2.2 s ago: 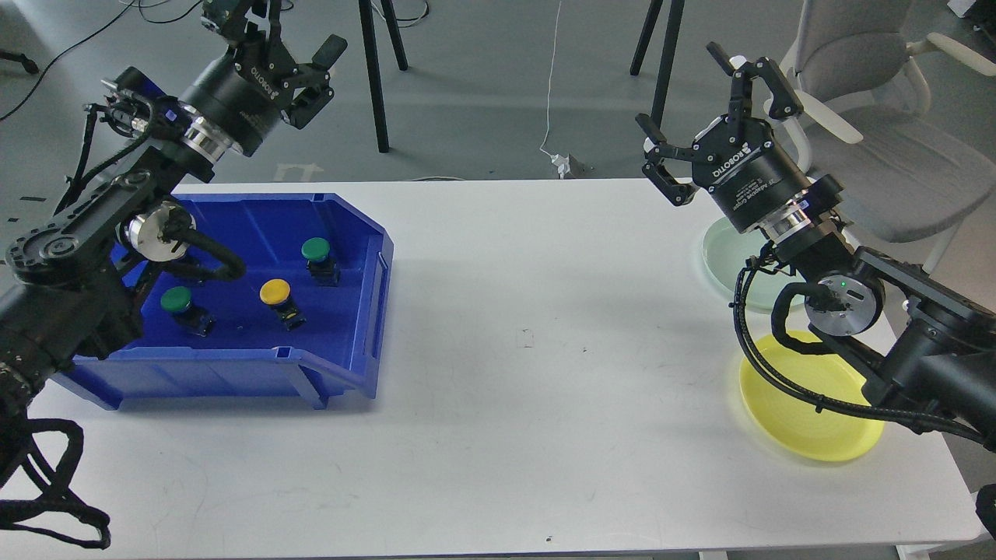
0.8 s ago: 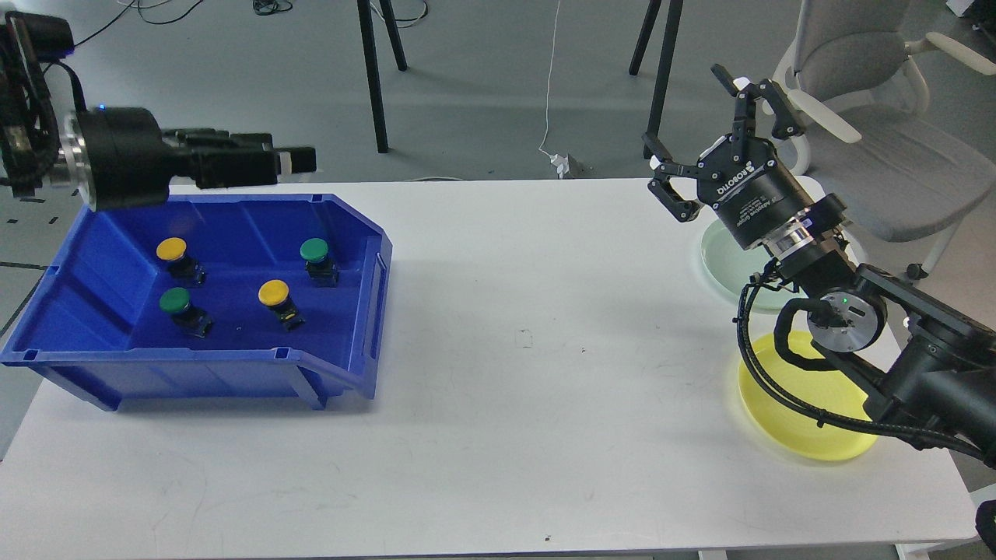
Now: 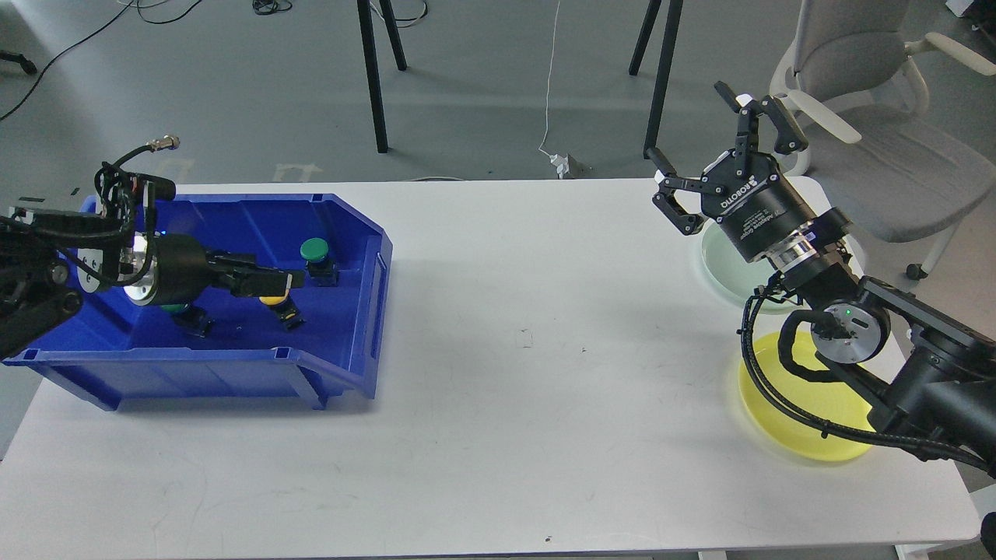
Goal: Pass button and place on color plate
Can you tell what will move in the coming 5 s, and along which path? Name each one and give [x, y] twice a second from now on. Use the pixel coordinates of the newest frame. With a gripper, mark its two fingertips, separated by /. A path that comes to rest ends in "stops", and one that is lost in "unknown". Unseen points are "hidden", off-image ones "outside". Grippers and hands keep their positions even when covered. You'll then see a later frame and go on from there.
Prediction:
yellow push button: [282, 303] [282, 303] [282, 303] [282, 303] [285, 291] [355, 151] [498, 163] [548, 177] stops
robot's left gripper: [296, 278]/[250, 268] [298, 293]/[251, 285] [295, 298]/[250, 290] [287, 300]/[268, 297] [281, 283]/[275, 282] [330, 144]/[326, 148] [529, 160]/[529, 168] [531, 167]/[531, 176] [532, 173]/[531, 182] [532, 174]/[531, 183] [538, 182]/[537, 191]
robot's right gripper: [717, 87]/[655, 146] [715, 93]/[653, 151] [717, 96]/[655, 154] [723, 101]/[660, 158] [723, 103]/[660, 160] [763, 88]/[686, 137] [666, 122]/[618, 188] [609, 172]/[554, 237] [605, 153]/[552, 210] [590, 159]/[559, 194] [579, 170]/[563, 187]

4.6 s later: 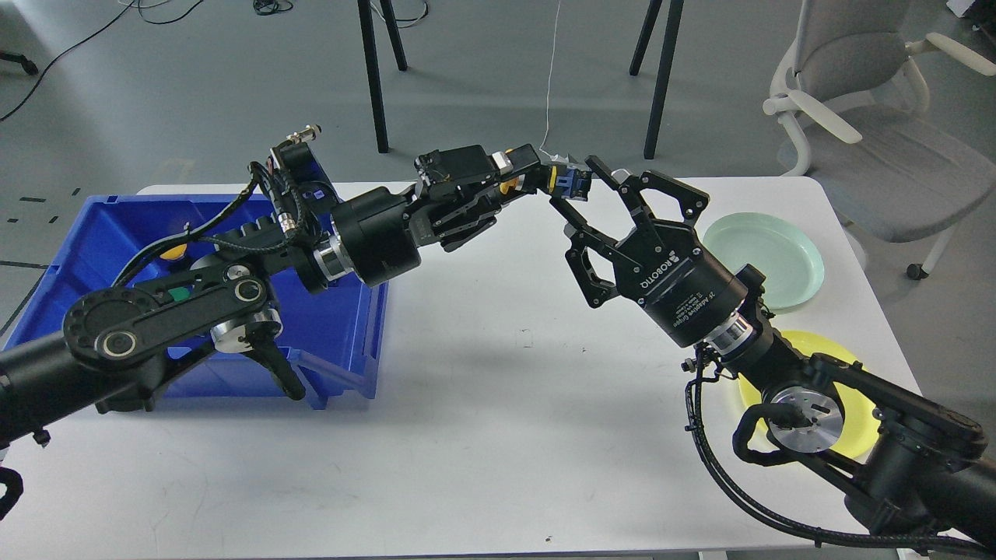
yellow push button: [546, 177] [544, 178] [541, 179] [539, 175] [543, 168] [623, 147] [777, 323] [815, 364] [841, 389] [850, 394] [850, 394]
robot's left gripper: [532, 176]/[532, 185] [538, 181]/[537, 192] [537, 175]/[534, 202] [535, 174]/[532, 206] [531, 175]/[528, 212] [526, 181]/[524, 218] [521, 181]/[518, 218] [520, 182]/[518, 220] [520, 184]/[517, 222] [491, 148]/[493, 191] [288, 115]/[277, 146]
robot's right gripper: [586, 162]/[559, 192] [578, 172]/[563, 188] [572, 181]/[559, 197] [571, 185]/[558, 200] [571, 184]/[559, 199] [658, 160]/[644, 174] [805, 328]/[794, 340] [858, 394]/[847, 405] [863, 383]/[822, 417] [886, 354]/[827, 395] [878, 167]/[800, 215]

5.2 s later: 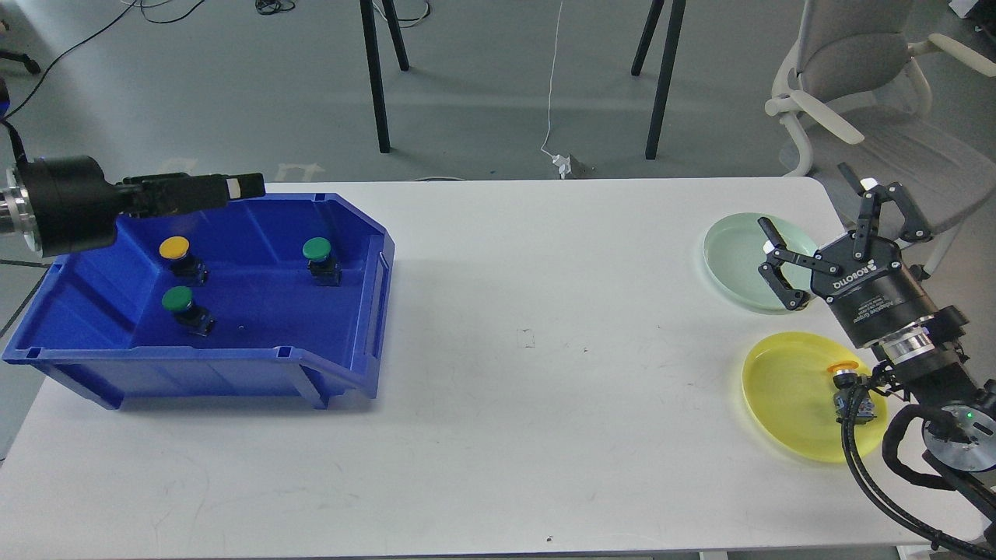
robot's left gripper: [252, 188]/[221, 193] [200, 288]/[155, 283] [209, 294]/[161, 292] [216, 297]/[172, 297] [211, 297]/[168, 298] [217, 294]/[174, 294] [216, 293]/[173, 293] [215, 288]/[173, 288] [194, 288]/[150, 289] [191, 293]/[146, 294] [201, 295]/[159, 297]
robot's right gripper: [841, 167]/[767, 216] [834, 181]/[762, 229] [835, 189]/[764, 236] [836, 195]/[766, 242] [836, 196]/[766, 243] [836, 200]/[766, 247] stops

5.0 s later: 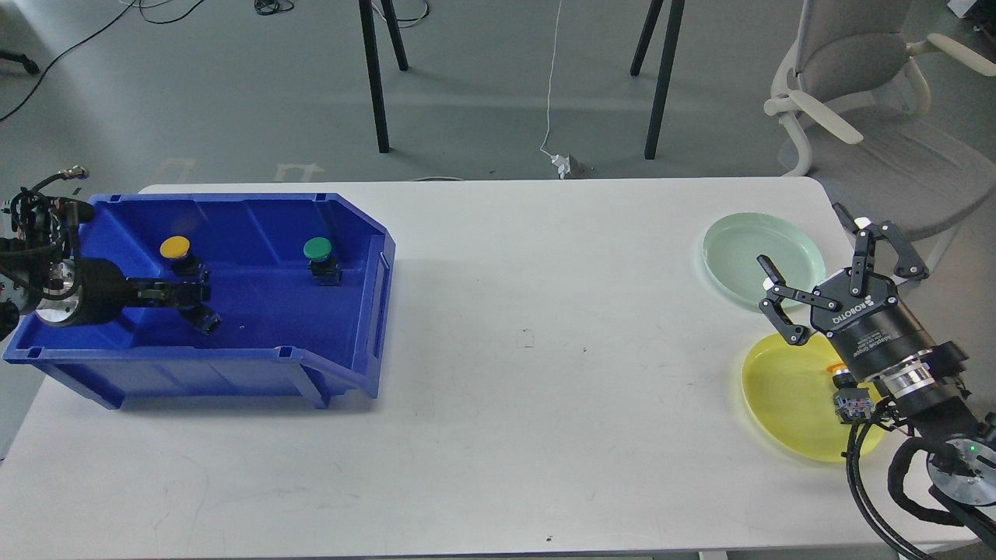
green push button: [193, 311] [193, 311] [190, 310] [192, 289] [204, 130] [395, 38] [511, 140] [524, 159] [524, 159] [532, 178] [534, 186]
robot's left gripper: [201, 295]/[158, 297] [201, 297]/[166, 298] [188, 298]/[176, 298] [190, 287]/[181, 287] [167, 127]/[159, 129] outside [496, 145]/[496, 155] [498, 150]/[498, 160] [498, 150]/[498, 160] [509, 167]/[508, 176] [509, 172]/[507, 180]
robot's right gripper: [836, 207]/[766, 253] [836, 207]/[766, 253] [837, 210]/[767, 257] [838, 211]/[769, 257] [840, 210]/[770, 256] [867, 154]/[795, 209] [716, 136]/[662, 202] [605, 145]/[567, 208] [600, 131]/[542, 198] [597, 140]/[537, 205] [592, 166]/[535, 230]

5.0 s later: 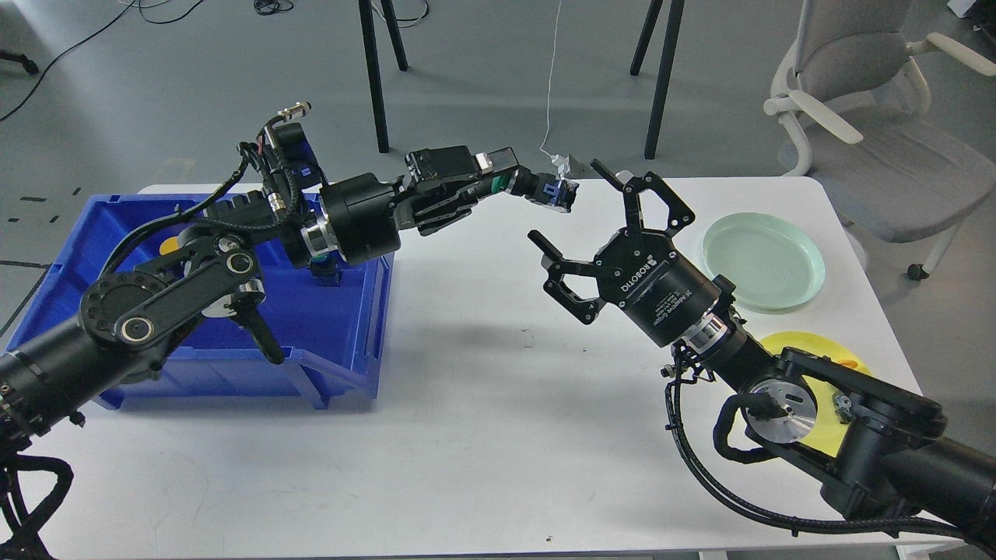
green push button: [534, 187] [537, 190] [538, 196] [538, 199] [538, 201] [531, 201] [528, 201] [526, 199] stops
robot's left gripper: [510, 172]/[508, 180] [513, 174]/[511, 182] [516, 181]/[513, 189] [517, 187]/[514, 195] [515, 187]/[512, 195] [509, 185]/[506, 192] [506, 187]/[503, 194] [505, 188]/[502, 196] stops
robot's right gripper: [593, 165]/[535, 230] [588, 162]/[536, 220] [591, 160]/[540, 216] [582, 167]/[539, 215] [573, 174]/[535, 217] [573, 180]/[535, 223] [564, 189]/[541, 215] [561, 192]/[545, 211] [555, 199]/[541, 216] [553, 202]/[540, 218] [549, 211]/[537, 226]

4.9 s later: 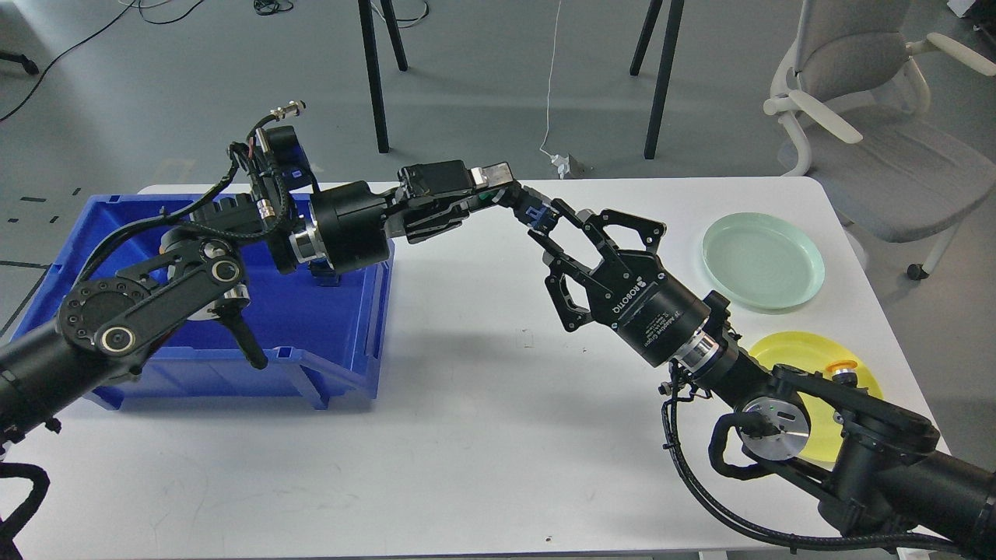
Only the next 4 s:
green push button: [518, 202] [525, 205] [616, 188] [745, 179] [836, 230] [805, 238] [782, 246] [773, 252] hidden
robot's left gripper: [505, 179]/[497, 201] [502, 174]/[493, 202] [497, 172]/[488, 205] [493, 170]/[487, 206] [493, 181]/[487, 216] [490, 180]/[484, 216] [490, 179]/[483, 215] [490, 179]/[484, 215] [371, 89]/[387, 141]
robot's right gripper: [550, 209]/[538, 224] [552, 210]/[540, 224] [608, 199]/[595, 213] [782, 192]/[769, 202] [885, 240]/[875, 249] [820, 241]/[812, 253] [801, 238]/[788, 260] [804, 232]/[776, 277] [720, 97]/[660, 153]

